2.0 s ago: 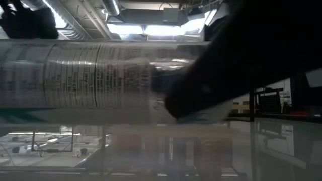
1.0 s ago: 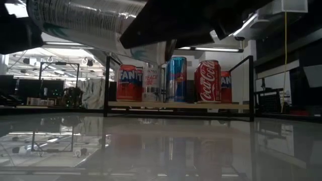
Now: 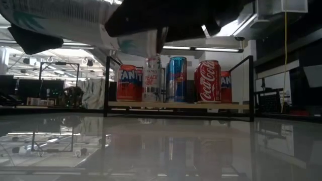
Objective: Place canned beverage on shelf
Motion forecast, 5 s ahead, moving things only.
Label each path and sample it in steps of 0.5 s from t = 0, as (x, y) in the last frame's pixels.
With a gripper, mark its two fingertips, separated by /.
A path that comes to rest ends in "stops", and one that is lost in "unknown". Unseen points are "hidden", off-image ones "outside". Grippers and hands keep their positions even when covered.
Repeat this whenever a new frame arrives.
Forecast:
white Celsius Peach Vibe can: (85, 22) (83, 21) (83, 19) (91, 17) (71, 23) (16, 43) hidden hidden hidden hidden hidden
left gripper: (29, 54)/(33, 3) (34, 51)/(37, 1) (38, 49)/(42, 0) (45, 47)/(51, 0) (37, 18)/(59, 0) (8, 18)/(26, 8) outside outside outside outside outside
right gripper: (108, 31)/(126, 29) (106, 30)/(124, 27) (102, 27)/(122, 25) (98, 24)/(120, 24) outside outside outside outside outside outside outside

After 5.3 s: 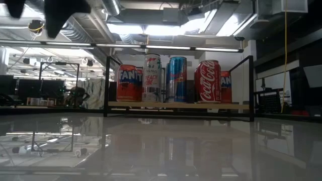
white Celsius Peach Vibe can: hidden hidden hidden hidden hidden hidden (10, 66) (10, 66) (11, 66) (18, 66) (22, 67)
left gripper: (51, 38)/(16, 18) outside outside outside outside outside outside outside outside outside (7, 38)/(23, 25)

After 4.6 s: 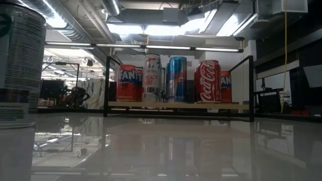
left gripper: outside (6, 33)/(23, 22) (4, 10)/(23, 8) outside outside outside outside outside outside outside outside

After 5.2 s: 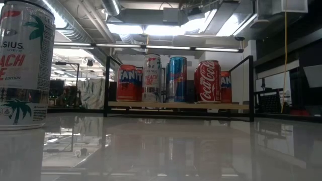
white Celsius Peach Vibe can: (25, 65) (25, 65) (25, 65) (25, 65) (24, 65) (24, 65) (44, 57) (119, 26) (144, 29) (147, 48) (150, 67)
left gripper: outside outside (8, 0)/(47, 10) (8, 1)/(48, 12) (12, 5)/(50, 13) (19, 11)/(51, 15) (25, 12)/(53, 14) outside outside outside (143, 49)/(155, 48)

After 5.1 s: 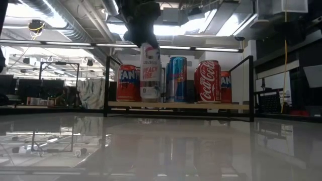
left gripper: (143, 49)/(155, 48) (142, 50)/(155, 49) (141, 50)/(154, 51) (140, 51)/(154, 52) (140, 51)/(154, 52) (142, 50)/(153, 49) (144, 49)/(152, 44) (113, 35)/(126, 27) (60, 13)/(84, 3) (88, 27)/(80, 15) (88, 35)/(81, 25)

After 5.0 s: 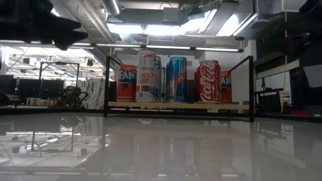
left gripper: (88, 35)/(81, 25) (91, 48)/(83, 39) (91, 54)/(84, 46) stops
right gripper: (284, 43)/(292, 35) (268, 43)/(275, 37) (263, 45)/(269, 39) (261, 47)/(268, 41) (247, 51)/(256, 43) (246, 53)/(256, 44) stops

